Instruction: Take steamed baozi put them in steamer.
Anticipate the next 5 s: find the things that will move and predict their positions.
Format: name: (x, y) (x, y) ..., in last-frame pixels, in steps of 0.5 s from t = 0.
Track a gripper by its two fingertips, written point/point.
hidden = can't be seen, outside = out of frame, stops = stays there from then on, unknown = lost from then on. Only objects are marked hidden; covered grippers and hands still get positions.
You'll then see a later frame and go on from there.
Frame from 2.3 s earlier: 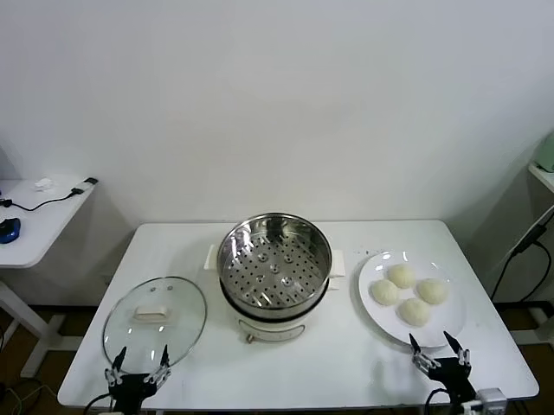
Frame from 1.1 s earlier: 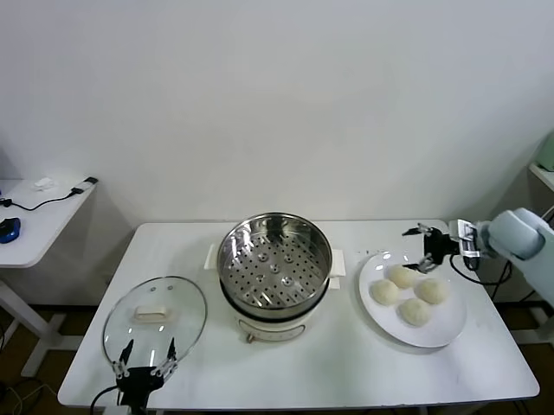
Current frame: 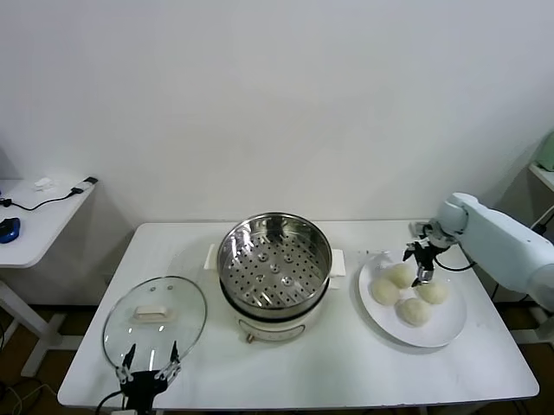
white baozi: (402, 276) (401, 273) (401, 264) (342, 203) (284, 234) (278, 241) (274, 243) stops
robot's left gripper: (133, 345)/(173, 341) (134, 346)/(173, 342) (141, 343)/(180, 341) (145, 343)/(185, 341) (148, 345)/(187, 343) (148, 345)/(187, 342) (145, 342)/(184, 339) stops
robot's right gripper: (406, 260)/(412, 286) (401, 263)/(406, 285) (395, 240)/(402, 260) (309, 202)/(328, 221) (272, 232)/(297, 240) (267, 238)/(291, 244) (261, 236)/(291, 242) (300, 201)/(329, 219) (387, 235)/(405, 264) (397, 269)/(406, 298) (389, 277)/(394, 305)

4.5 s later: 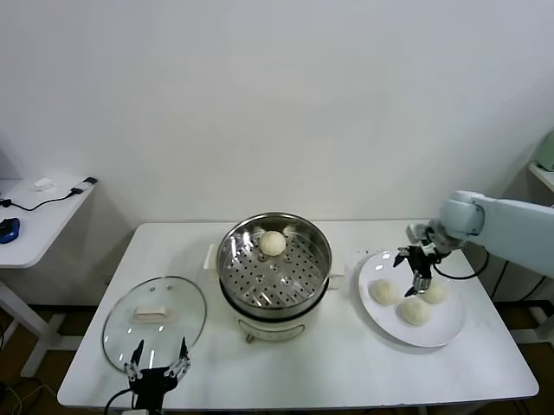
white baozi: (384, 292) (384, 292) (386, 280) (368, 251) (313, 230) (263, 254) (247, 265) stops
robot's left gripper: (142, 341)/(181, 338) (141, 340)/(180, 337) (143, 339)/(183, 336) (150, 334)/(190, 332) (154, 332)/(194, 330) (148, 332)/(188, 329) (147, 331)/(187, 328) (148, 329)/(188, 326) (144, 327)/(184, 323) (142, 330)/(182, 326) (141, 330)/(182, 327)
robot's right gripper: (397, 269)/(406, 298) (389, 277)/(394, 305) (389, 276)/(392, 301) (375, 221)/(379, 246) (301, 215)/(304, 243) (261, 245)/(263, 272) (250, 250)/(250, 278) (268, 224)/(273, 254) (375, 238)/(385, 269) (421, 283)/(430, 315) (422, 296)/(428, 326)

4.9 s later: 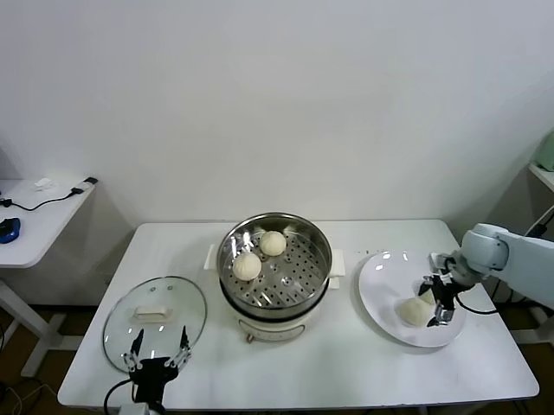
white baozi: (415, 312) (411, 298) (407, 285) (368, 277) (306, 273) (275, 285) (270, 293) stops
robot's right gripper: (423, 295)/(430, 326) (416, 296)/(421, 323) (413, 288)/(417, 311) (350, 211)/(364, 233) (277, 248)/(303, 260) (260, 288)/(287, 291) (253, 286)/(288, 290) (299, 225)/(331, 242) (404, 225)/(422, 254) (437, 264)/(446, 293) (435, 274)/(441, 301)

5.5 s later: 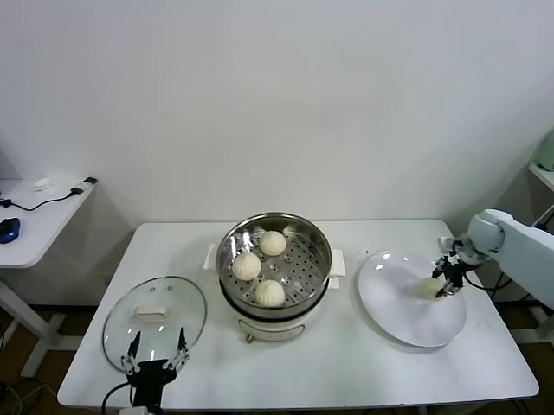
white baozi: (433, 288) (399, 234) (316, 232) (303, 262) (304, 268) stops
robot's left gripper: (138, 332)/(179, 328) (145, 328)/(186, 324) (150, 325)/(191, 322) (143, 326)/(184, 323) (142, 325)/(182, 321) (138, 324)/(180, 320) (135, 318)/(176, 313) (131, 306)/(172, 306) (114, 294)/(154, 301) (129, 310)/(150, 324) (137, 306)/(150, 323)
robot's right gripper: (436, 277)/(440, 295) (398, 225)/(401, 243) (320, 222)/(323, 242) (308, 254)/(311, 273) (304, 251)/(307, 277) (291, 217)/(292, 247) (342, 162)/(323, 186) (424, 202)/(394, 213) (447, 281)/(415, 285) (446, 302)/(412, 303) (446, 313)/(412, 313)

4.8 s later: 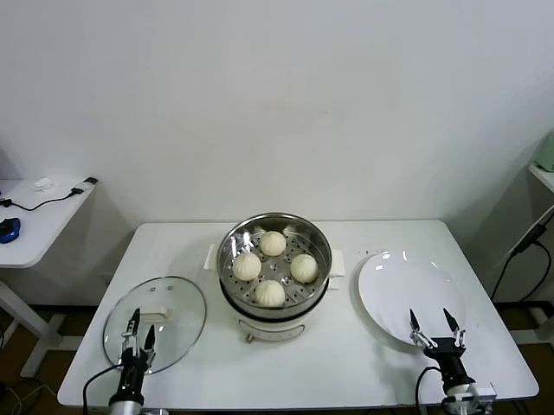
glass lid with white handle: (154, 325) (154, 325) (153, 325) (150, 324) (130, 301) (153, 271) (199, 258) (252, 256) (280, 256) (275, 260) (274, 261)
robot's left gripper: (137, 311)/(152, 327) (136, 298)/(147, 314) (141, 299)/(146, 311) (142, 303)/(143, 305) (122, 287)/(123, 288) (117, 241)/(119, 243) (189, 228)/(190, 230) (247, 221)/(248, 224) (269, 226)/(269, 229) (263, 230)/(263, 232) (260, 232)/(261, 235)
robot's right gripper: (445, 309)/(411, 308) (445, 318)/(411, 318) (443, 322)/(409, 322) (441, 326)/(407, 326) (442, 326)/(408, 326) (445, 322)/(411, 322) (441, 318)/(406, 318) stops

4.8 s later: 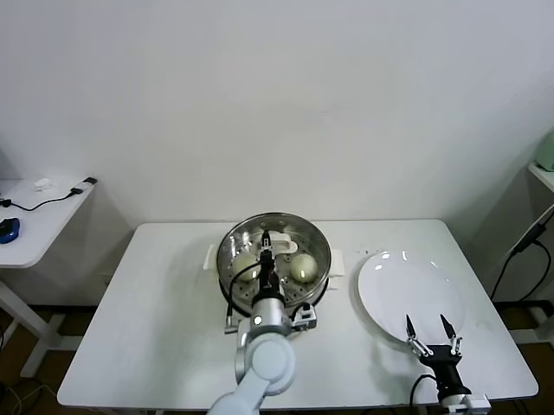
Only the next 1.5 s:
robot's left gripper: (262, 233)/(262, 235) (259, 233)/(259, 237) (258, 227)/(264, 245) (232, 223)/(260, 246)

